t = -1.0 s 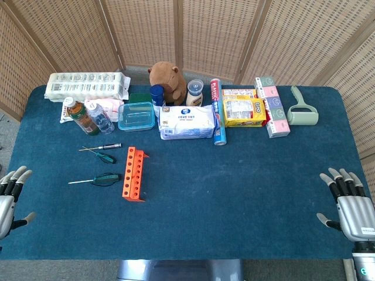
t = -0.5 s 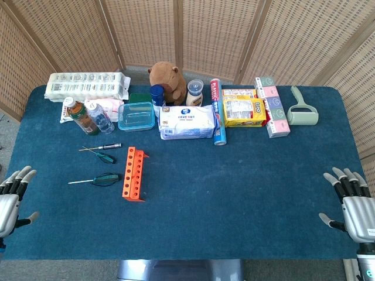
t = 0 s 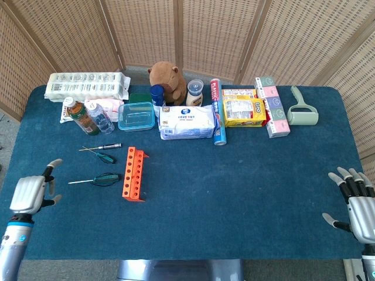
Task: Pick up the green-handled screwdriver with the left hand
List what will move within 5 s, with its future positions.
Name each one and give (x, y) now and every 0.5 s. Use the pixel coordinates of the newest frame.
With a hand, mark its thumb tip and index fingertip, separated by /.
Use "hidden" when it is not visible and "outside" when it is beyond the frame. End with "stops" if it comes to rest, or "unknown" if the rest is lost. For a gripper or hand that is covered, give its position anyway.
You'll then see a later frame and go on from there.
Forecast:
large green-handled screwdriver: (98, 180) (98, 180) (98, 180) (98, 180) (98, 180) (98, 180) (93, 174) (90, 171) (90, 174) (92, 185) (104, 196)
left robot hand: (61, 196)/(62, 160) (90, 193)/(94, 169) (101, 190)/(105, 167) (107, 188)/(111, 168) (110, 186)/(113, 173) (109, 186)/(113, 174) (100, 180)/(104, 169) (93, 178)/(98, 165) (90, 183)/(96, 168) (89, 192)/(95, 177) (96, 204)/(103, 188)

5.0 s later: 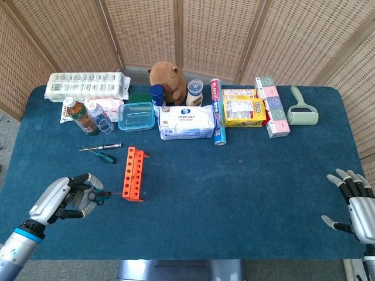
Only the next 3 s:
large green-handled screwdriver: (104, 196) (106, 196) (109, 195) (111, 194) (112, 190) (114, 189) (121, 189)
left robot hand: (96, 204)/(103, 188) (99, 204)/(106, 188) (104, 202)/(110, 187) (107, 201)/(113, 187) (107, 197)/(113, 182) (109, 195)/(115, 180) (111, 193)/(118, 175)

